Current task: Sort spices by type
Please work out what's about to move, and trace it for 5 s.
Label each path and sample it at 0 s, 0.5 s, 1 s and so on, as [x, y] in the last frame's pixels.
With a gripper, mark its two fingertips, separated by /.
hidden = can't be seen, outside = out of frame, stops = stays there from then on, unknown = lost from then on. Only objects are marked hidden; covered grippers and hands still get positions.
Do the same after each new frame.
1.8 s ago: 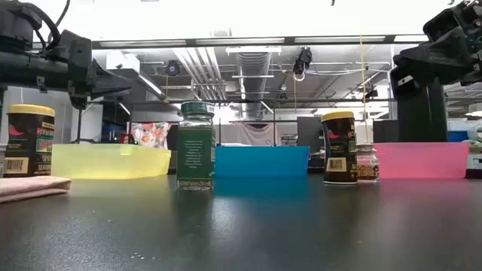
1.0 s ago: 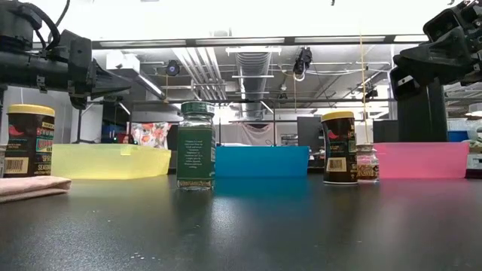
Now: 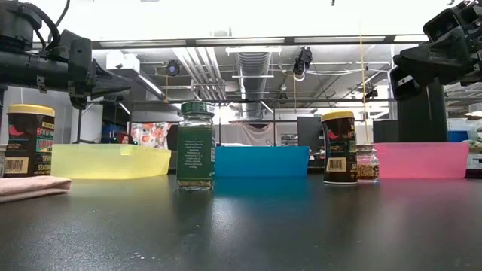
left gripper: [133, 83]/[130, 90] [133, 83]/[130, 90] [133, 83]/[130, 90] [133, 83]/[130, 90] [133, 84]/[130, 90] [133, 75]/[130, 81] [134, 52]/[131, 56] [146, 37]/[143, 42] [171, 40]/[168, 44] [179, 40]/[176, 45] [180, 37]/[177, 42]
right gripper: [393, 58]/[390, 72] [393, 58]/[390, 72] [394, 54]/[391, 67] [387, 58]/[386, 67] [378, 64]/[380, 68] [363, 50]/[364, 54] [347, 61]/[346, 54] [340, 78]/[338, 54] [330, 87]/[329, 62] [328, 93]/[327, 66] [333, 105]/[327, 92]

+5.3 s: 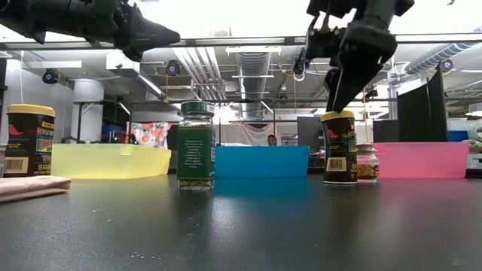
black seasoning can with yellow lid: [340, 148] [340, 148] [339, 148] [281, 113] [248, 99] [253, 115] [260, 131] [268, 136] [270, 129] [272, 135] [273, 140]
left gripper: [180, 35]/[177, 41] [180, 37]/[177, 42] [179, 41]/[176, 47] [176, 24]/[173, 30] [170, 19]/[168, 24] [161, 31]/[158, 36] [152, 44]/[149, 48] [149, 53]/[145, 58] [147, 55]/[144, 60] [150, 44]/[147, 50] [151, 39]/[148, 44]
right gripper: [337, 113]/[328, 111] [337, 134]/[331, 127] [335, 133]/[331, 129] [277, 105]/[280, 104] [244, 95]/[252, 96] [249, 113]/[257, 113] [254, 129]/[264, 128] [263, 134]/[272, 133] [265, 127]/[275, 126] [267, 132]/[276, 132] [269, 136]/[278, 136]

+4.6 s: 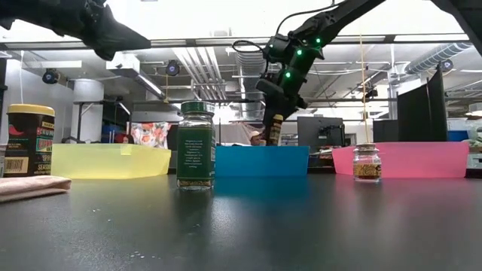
black seasoning can with yellow lid: [272, 136] [274, 142] [276, 147] [275, 149] stops
left gripper: [151, 42]/[148, 47] [151, 38]/[148, 43] [152, 34]/[149, 39] [152, 35]/[149, 41] [151, 37]/[148, 42] [155, 42]/[152, 47] [167, 44]/[164, 48] [182, 32]/[177, 37] [190, 54]/[184, 59] [197, 85]/[189, 88] [203, 115]/[194, 118]
right gripper: [267, 132]/[276, 133] [269, 137]/[279, 137] [271, 142]/[281, 141] [270, 128]/[280, 128] [269, 113]/[279, 115] [291, 79]/[300, 77] [354, 53]/[354, 29] [330, 57]/[342, 20] [327, 68]/[340, 29] [334, 80]/[346, 39] [341, 92]/[351, 50]

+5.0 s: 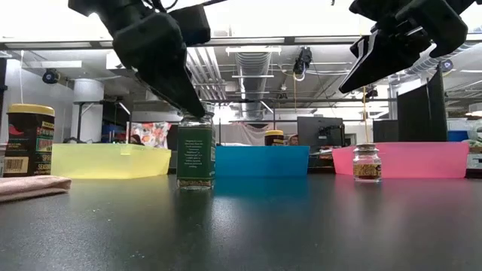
spice jar with green label and lid: [196, 146] [193, 120] [190, 94] [177, 93] [157, 108] [137, 124] [131, 137] [135, 148] [139, 154] stops
left gripper: [203, 115]/[194, 118] [201, 97]/[190, 100] [198, 78]/[187, 81] [181, 81]/[177, 83] [154, 98]/[162, 99] [128, 115]/[146, 115] [120, 128]/[142, 128] [125, 139]/[146, 139] [129, 146]/[150, 145] [130, 147]/[152, 147] [132, 138]/[155, 140]
right gripper: [341, 92]/[351, 50] [340, 91]/[351, 50] [338, 91]/[351, 50] [339, 93]/[352, 52] [341, 97]/[353, 55] [343, 101]/[354, 59] [343, 102]/[354, 60] [342, 102]/[354, 59] [343, 104]/[355, 61] stops

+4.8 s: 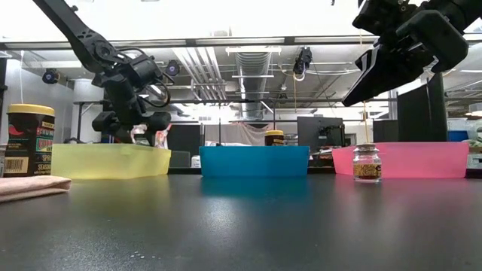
left gripper: [131, 146]/[154, 148] [133, 127]/[157, 130] [136, 108]/[160, 112] [138, 91]/[160, 96] [139, 84]/[148, 88] [139, 77]/[137, 80] [140, 65]/[134, 69] [141, 53]/[135, 56] [140, 51]/[131, 47] [139, 49]/[128, 38] [139, 47]/[126, 32]
right gripper: [344, 105]/[355, 64] [343, 105]/[357, 63] [341, 104]/[358, 62] [339, 101]/[356, 63] [333, 92]/[345, 70] [327, 83]/[333, 77] [323, 73]/[332, 71] [322, 69]/[339, 65] [334, 88]/[355, 87] [346, 108]/[370, 109] [352, 127]/[379, 127]

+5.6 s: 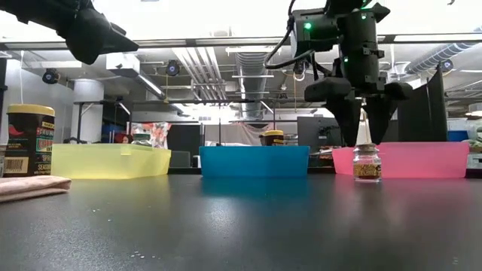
small glass spice jar with gold label: [367, 163] [367, 163] [367, 163] [365, 161] [355, 148] [334, 124] [318, 105] [326, 108] [341, 114] [351, 120] [359, 134]
left gripper: [139, 47]/[126, 32] [139, 47]/[127, 33] [139, 47]/[127, 33] [139, 47]/[127, 33] [139, 47]/[127, 33] [139, 47]/[127, 33] [139, 47]/[127, 33] [139, 47]/[127, 33] [139, 47]/[127, 35] [141, 48]/[133, 41] [142, 50]/[136, 47]
right gripper: [351, 147]/[376, 145] [359, 156]/[383, 153] [355, 161]/[380, 157] [354, 160]/[376, 155] [343, 147]/[366, 144] [323, 121]/[345, 120] [308, 101]/[329, 102] [317, 106]/[336, 105] [333, 113]/[349, 111] [343, 117]/[359, 115] [351, 132]/[367, 129]

